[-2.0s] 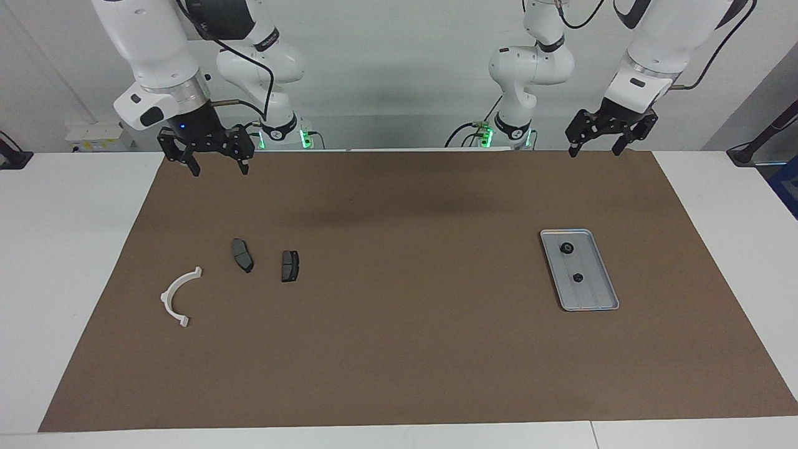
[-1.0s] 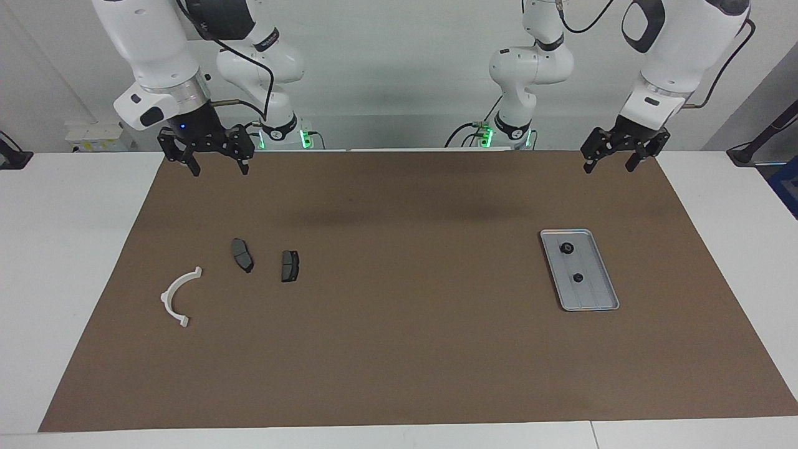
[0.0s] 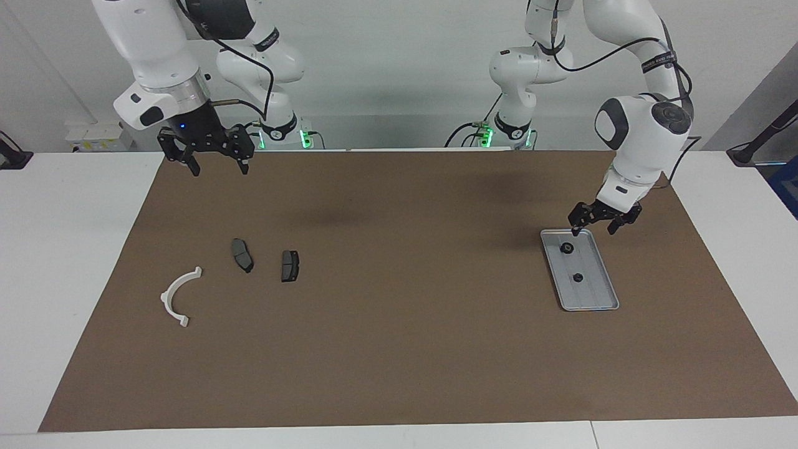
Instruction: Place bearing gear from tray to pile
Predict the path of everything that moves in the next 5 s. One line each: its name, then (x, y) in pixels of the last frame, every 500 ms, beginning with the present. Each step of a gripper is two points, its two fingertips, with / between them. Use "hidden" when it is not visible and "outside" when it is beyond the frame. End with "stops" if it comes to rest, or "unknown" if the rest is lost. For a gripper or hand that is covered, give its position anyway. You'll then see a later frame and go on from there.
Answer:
larger black bearing gear: (566, 248) (566, 248) (566, 248) (566, 248) (566, 248) (568, 248) (547, 246) (497, 244) (463, 246) (429, 248) (419, 250)
robot's left gripper: (577, 234)/(611, 232) (573, 243)/(605, 241) (566, 247)/(596, 245) (559, 247)/(589, 246) (552, 248)/(579, 247) (559, 250)/(570, 250) (569, 249)/(581, 248) (461, 235)/(473, 231) (424, 242)/(434, 238) (411, 251)/(422, 247) (412, 253)/(423, 249)
robot's right gripper: (199, 173)/(244, 171) (198, 172)/(243, 170) (195, 171)/(240, 170) (194, 171)/(239, 170) (191, 171)/(236, 170) (187, 172)/(232, 171) (189, 172)/(233, 172) (198, 194)/(241, 194) (211, 234)/(250, 234) (215, 249)/(253, 251) (217, 249)/(255, 251)

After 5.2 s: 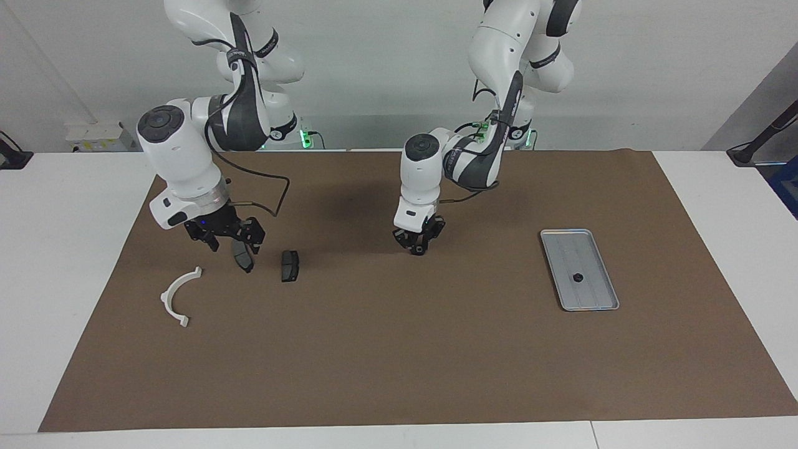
larger black bearing gear: (419, 251) (419, 251) (419, 251) (419, 251) (419, 251) (419, 251) (419, 251) (419, 251) (419, 250) (395, 249) (356, 248)
smaller black bearing gear: (577, 277) (577, 277) (577, 277) (577, 277) (577, 277) (577, 277) (577, 277) (577, 277) (581, 277) (561, 273) (524, 266)
robot's left gripper: (412, 253)/(423, 249) (409, 257)/(433, 248) (491, 278)/(519, 270) (562, 268)/(591, 265) (583, 267)/(611, 265) (579, 279)/(606, 277) (570, 279)/(597, 277) (571, 279)/(590, 278) (578, 280)/(586, 280) (587, 273)/(595, 272) (550, 271)/(558, 270)
robot's right gripper: (217, 249)/(255, 251) (219, 249)/(256, 251) (264, 241)/(300, 248) (338, 220)/(371, 230) (377, 219)/(407, 231) (403, 230)/(432, 243) (406, 243)/(434, 256) (403, 244)/(432, 257) (408, 247)/(427, 256) (413, 249)/(424, 254) (395, 246)/(406, 251)

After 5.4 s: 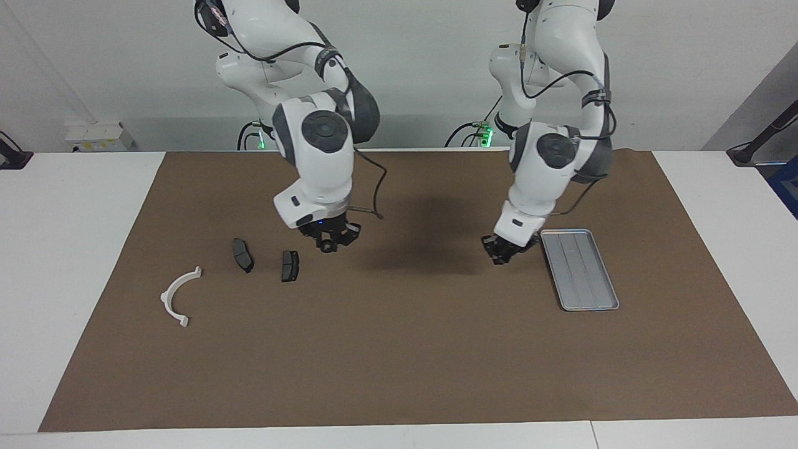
larger black bearing gear: (328, 247) (284, 264) (238, 293) (229, 314) stops
smaller black bearing gear: (497, 261) (455, 255) (420, 255) stops
robot's left gripper: (498, 263)/(506, 262) (419, 251)/(427, 249) (409, 258)/(417, 256) (409, 259)/(419, 257) (402, 261)/(432, 254) (452, 264)/(484, 257) (560, 268)/(595, 261) (586, 215)/(625, 211) (591, 175)/(631, 170) (600, 152)/(640, 147) (604, 149)/(644, 144)
robot's right gripper: (322, 245)/(336, 248) (225, 278)/(241, 277) (221, 306)/(236, 305) (223, 320)/(237, 319) (217, 320)/(239, 319) (217, 298)/(257, 296) (322, 239)/(358, 250) (382, 224)/(414, 237) (401, 241)/(431, 254) (399, 250)/(426, 262) (402, 252)/(421, 261)

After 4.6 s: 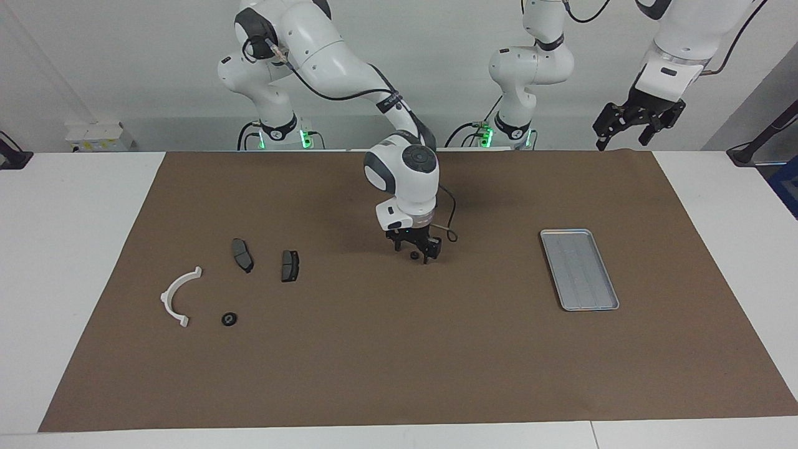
smaller black bearing gear: (414, 256) (414, 256) (408, 256) (357, 260) (275, 281) (259, 304) (264, 314) stops
robot's right gripper: (399, 250)/(425, 262) (404, 254)/(418, 260) (406, 255)/(413, 258) (353, 259)/(362, 262) (260, 280)/(270, 281) (255, 307)/(265, 307) (259, 316)/(268, 316) (245, 315)/(279, 314) (228, 306)/(267, 306) (217, 274)/(259, 275) (201, 178)/(246, 180)

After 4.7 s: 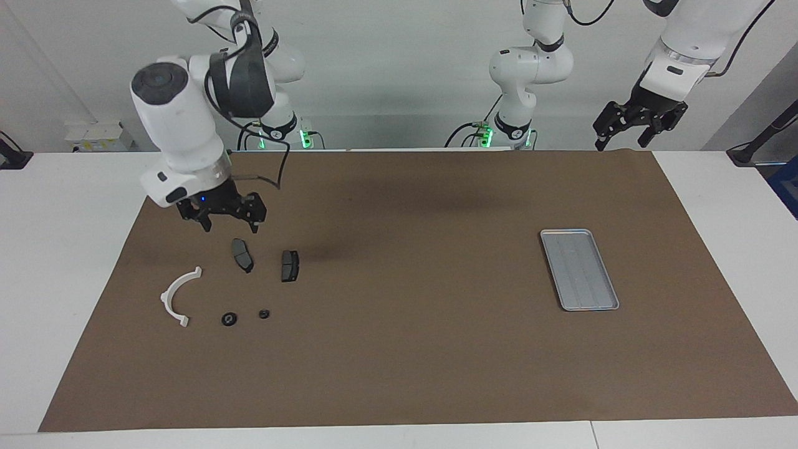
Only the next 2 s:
robot's right gripper: (210, 227)/(253, 228) (203, 159)/(248, 161) (204, 156)/(250, 157) (202, 149)/(248, 150) (203, 148)/(249, 149)

